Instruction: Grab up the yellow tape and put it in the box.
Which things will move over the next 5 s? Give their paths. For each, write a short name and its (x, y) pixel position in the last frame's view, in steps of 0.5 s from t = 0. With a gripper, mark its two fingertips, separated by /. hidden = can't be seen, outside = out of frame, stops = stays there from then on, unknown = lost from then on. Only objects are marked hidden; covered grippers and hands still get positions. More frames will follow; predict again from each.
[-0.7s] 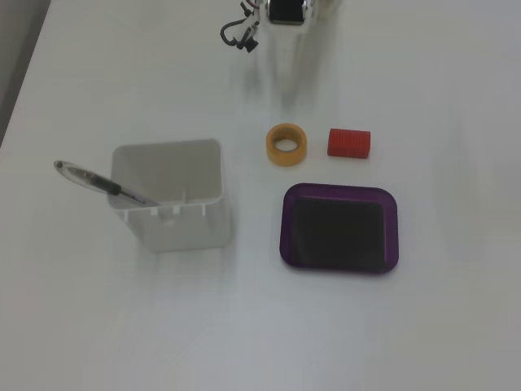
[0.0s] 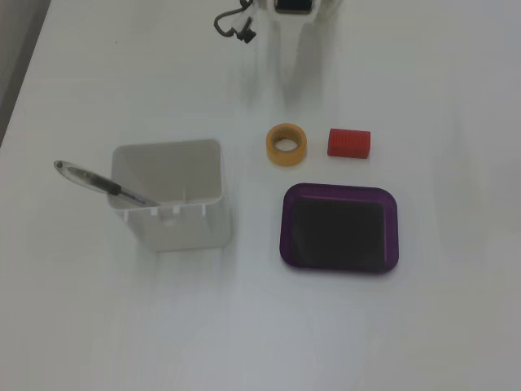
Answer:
yellow tape roll: (287, 144) (287, 144) (287, 144) (287, 144) (289, 142) (316, 114) (324, 146) (327, 195) (328, 225) (329, 229) (330, 230)
gripper: (281, 69)/(281, 69) (282, 61)/(284, 69) (298, 99)/(302, 112) (290, 120)/(293, 134) (287, 122)/(290, 135) (298, 114)/(298, 115) (365, 104)/(365, 104) (356, 193)/(356, 193) (328, 209)/(329, 210) (328, 180)/(335, 193) (326, 49)/(332, 51)

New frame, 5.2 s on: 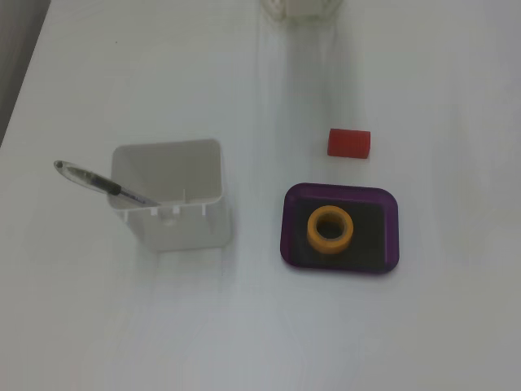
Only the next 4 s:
gripper: outside (308, 4)/(311, 5) (289, 74)/(288, 77) (291, 79)/(289, 82) stops

